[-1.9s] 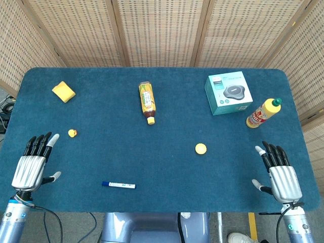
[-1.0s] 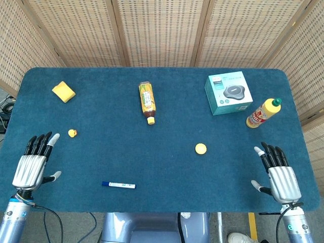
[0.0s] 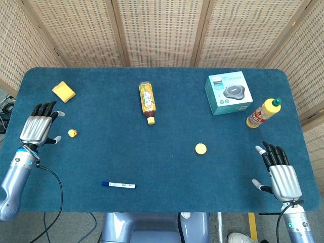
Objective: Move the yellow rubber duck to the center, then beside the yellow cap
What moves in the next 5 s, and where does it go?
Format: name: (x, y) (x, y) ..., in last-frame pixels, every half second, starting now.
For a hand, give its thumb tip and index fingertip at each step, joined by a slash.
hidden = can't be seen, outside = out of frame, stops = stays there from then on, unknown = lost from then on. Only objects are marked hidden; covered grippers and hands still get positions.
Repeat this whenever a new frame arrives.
yellow rubber duck: (72, 133) (72, 133) (72, 133) (72, 133) (72, 133) (73, 134) (73, 136) (80, 133) (99, 132) (128, 137) (146, 144)
left robot hand: (60, 137)/(64, 114) (65, 138)/(68, 120) (66, 139)/(69, 124) (66, 139)/(67, 126) (68, 140)/(69, 127) (70, 141)/(72, 130) (71, 141)/(73, 131) (78, 139)/(80, 129) (97, 138)/(100, 128) (125, 143)/(130, 133) (142, 148)/(149, 139)
right robot hand: (253, 180)/(257, 147) (252, 180)/(256, 147) (252, 181)/(254, 147) (251, 181)/(253, 148) (250, 181)/(253, 148) (250, 181)/(253, 148) (250, 181)/(254, 147) (252, 181)/(255, 147) (253, 180)/(257, 146) (255, 179)/(260, 145) (257, 177)/(263, 143)

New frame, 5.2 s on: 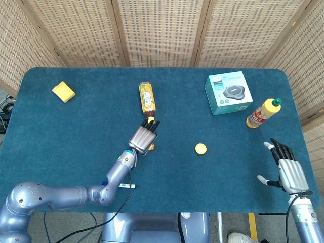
left robot hand: (147, 151)/(153, 142) (150, 155)/(158, 143) (148, 151)/(160, 132) (134, 139)/(147, 109) (82, 145)/(86, 110) (59, 159)/(57, 123) (59, 162)/(57, 127) (61, 162)/(61, 128) (64, 162)/(65, 129) stops
right robot hand: (258, 176)/(264, 143) (259, 176)/(266, 142) (259, 176)/(266, 142) (258, 176)/(264, 143) (255, 178)/(260, 145) (249, 174)/(250, 143) (214, 157)/(208, 134) (170, 160)/(161, 140) (163, 159)/(155, 140) (157, 157)/(151, 142) (156, 157)/(151, 144)

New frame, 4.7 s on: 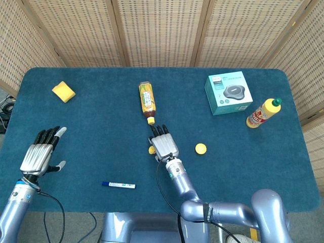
yellow rubber duck: (152, 150) (152, 150) (154, 152) (155, 153) (156, 153) (162, 149) (178, 145) (194, 146) (199, 148) (200, 149) (204, 151)
right robot hand: (156, 157)/(150, 142) (156, 157)/(151, 144) (156, 158)/(151, 146) (156, 158)/(152, 148) (157, 158)/(153, 148) (162, 154)/(158, 144) (179, 151)/(175, 140) (195, 152)/(192, 141) (200, 154)/(198, 143) (200, 154)/(198, 143) (205, 156)/(200, 140)

